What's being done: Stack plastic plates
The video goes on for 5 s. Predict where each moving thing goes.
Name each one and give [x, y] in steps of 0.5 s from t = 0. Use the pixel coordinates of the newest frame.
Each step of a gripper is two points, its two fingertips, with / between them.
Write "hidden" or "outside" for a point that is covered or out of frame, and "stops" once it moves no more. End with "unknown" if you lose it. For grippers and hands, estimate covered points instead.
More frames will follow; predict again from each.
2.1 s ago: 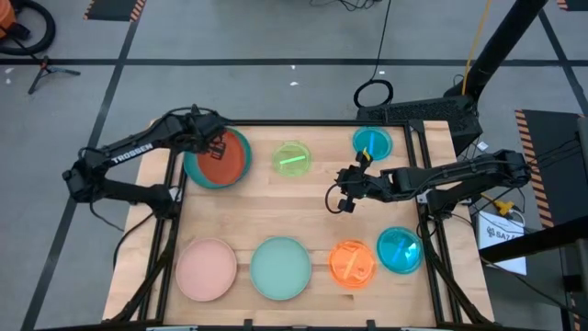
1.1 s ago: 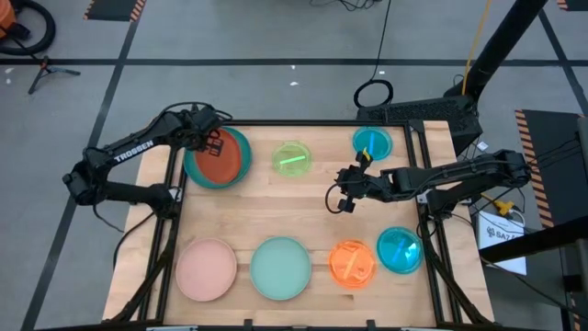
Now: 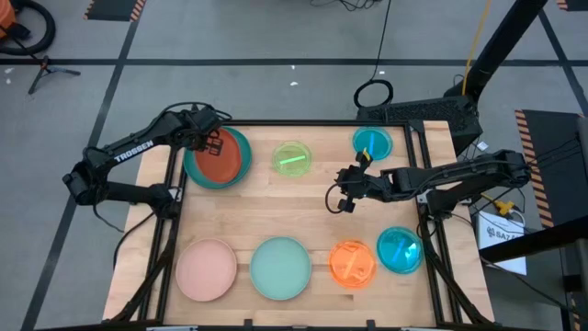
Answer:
mint green plate: [280, 268] [280, 268] [280, 268] [280, 268] [280, 268] [280, 268] [280, 269] [281, 268] [283, 264] [276, 256] [266, 224]
robot's left gripper: [197, 141]/[199, 142] [194, 140]/[203, 143] [226, 140]/[235, 145] [253, 177]/[257, 186] [246, 179]/[251, 190] [209, 146]/[219, 153] [204, 144]/[214, 151] stops
robot's right gripper: [334, 179]/[336, 174] [334, 179]/[336, 174] [334, 179]/[336, 173] [329, 170]/[332, 165] [300, 195]/[302, 190] [282, 221]/[282, 215] [284, 235]/[284, 229] [283, 242]/[284, 229] [287, 244]/[289, 236] [283, 232]/[283, 232] [275, 194]/[275, 194]

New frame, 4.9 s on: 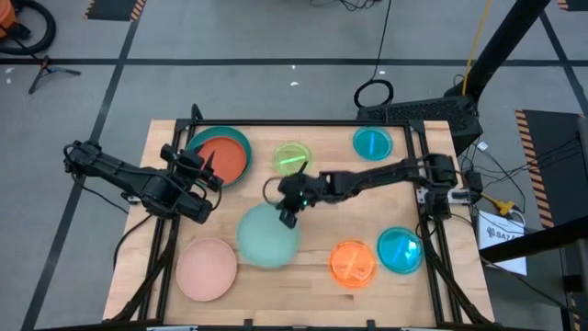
mint green plate: [267, 235] [258, 178] [243, 157] [236, 154] [230, 151] [225, 155] [221, 158] stops
robot's left gripper: [204, 145]/[214, 151] [202, 139]/[213, 146] [200, 134]/[211, 140] [200, 133]/[211, 140] [200, 133]/[211, 140] [200, 135]/[211, 142] [204, 145]/[213, 152] [213, 162]/[221, 170] [218, 175]/[225, 184] [221, 179]/[228, 188] [221, 180]/[229, 189]
robot's right gripper: [276, 205]/[276, 205] [272, 156]/[272, 156] [260, 137]/[260, 137] [247, 131]/[247, 131] [246, 132]/[249, 131] [242, 144]/[245, 141] [246, 160]/[248, 155] [243, 187]/[243, 181] [256, 200]/[255, 194] [270, 214]/[269, 208] [288, 224]/[287, 218]

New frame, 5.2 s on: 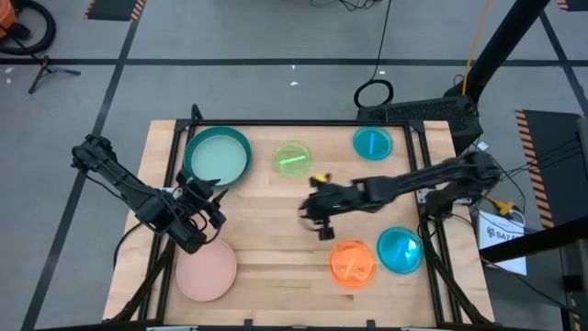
pink plate: [206, 269] [206, 269] [206, 269] [206, 269] [206, 269] [209, 271] [219, 275] [239, 248] [241, 193] [225, 158] [215, 149]
robot's left gripper: [221, 180]/[229, 189] [228, 196]/[234, 205] [228, 220]/[230, 231] [233, 234]/[231, 245] [224, 237]/[221, 247] [224, 240]/[223, 249] [224, 245]/[224, 246] [239, 219]/[239, 220] [227, 163]/[227, 164] [205, 136]/[205, 136] [194, 131]/[195, 131]
robot's right gripper: [300, 217]/[299, 211] [323, 204]/[322, 197] [329, 199]/[329, 193] [337, 199]/[336, 192] stops

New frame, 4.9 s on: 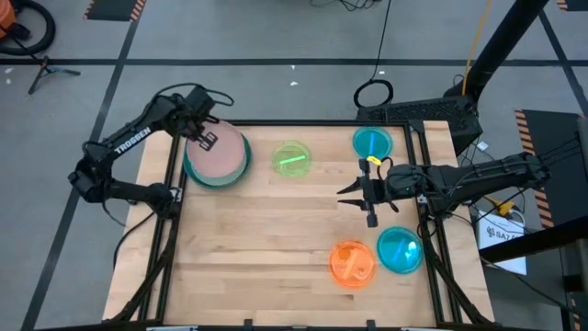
robot's left gripper: [195, 131]/[195, 131] [194, 130]/[196, 131] [194, 130]/[196, 132] [196, 131]/[199, 133] [197, 128]/[204, 133] [217, 127]/[224, 133] [253, 143]/[258, 150] [287, 172]/[289, 180] [275, 168]/[277, 177] [221, 137]/[225, 144] [213, 137]/[219, 143]

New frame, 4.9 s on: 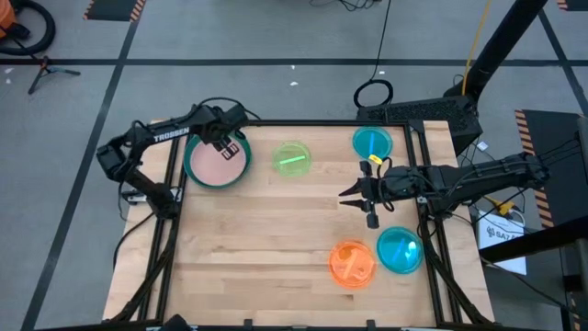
robot's left gripper: [213, 134]/[219, 140] [215, 147]/[220, 154] [223, 153]/[228, 160] [225, 150]/[230, 156] [234, 143]/[239, 150] [272, 153]/[274, 161] [291, 166]/[293, 175] [297, 173]/[298, 181] stops
robot's right gripper: [340, 202]/[340, 196] [338, 204]/[337, 197] [333, 193]/[334, 187] [331, 173]/[333, 168] [332, 152]/[334, 146] [330, 142]/[332, 136] stops

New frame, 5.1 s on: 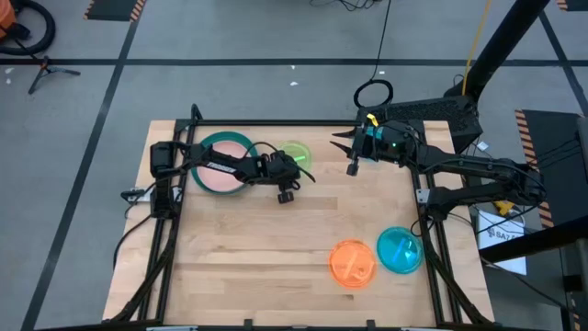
small translucent green plate: [291, 159] [291, 160] [290, 160] [290, 160] [290, 160] [290, 160] [290, 160] [290, 160] [288, 162] [290, 160] [280, 152]
robot's left gripper: [293, 175]/[294, 179] [294, 177]/[295, 179] [294, 171]/[295, 173] [290, 171]/[290, 174] [290, 168]/[292, 179] [290, 173]/[292, 184] [291, 175]/[293, 185] [292, 175]/[293, 183] [293, 178]/[293, 179] [295, 175]/[295, 175] [277, 168]/[277, 168]

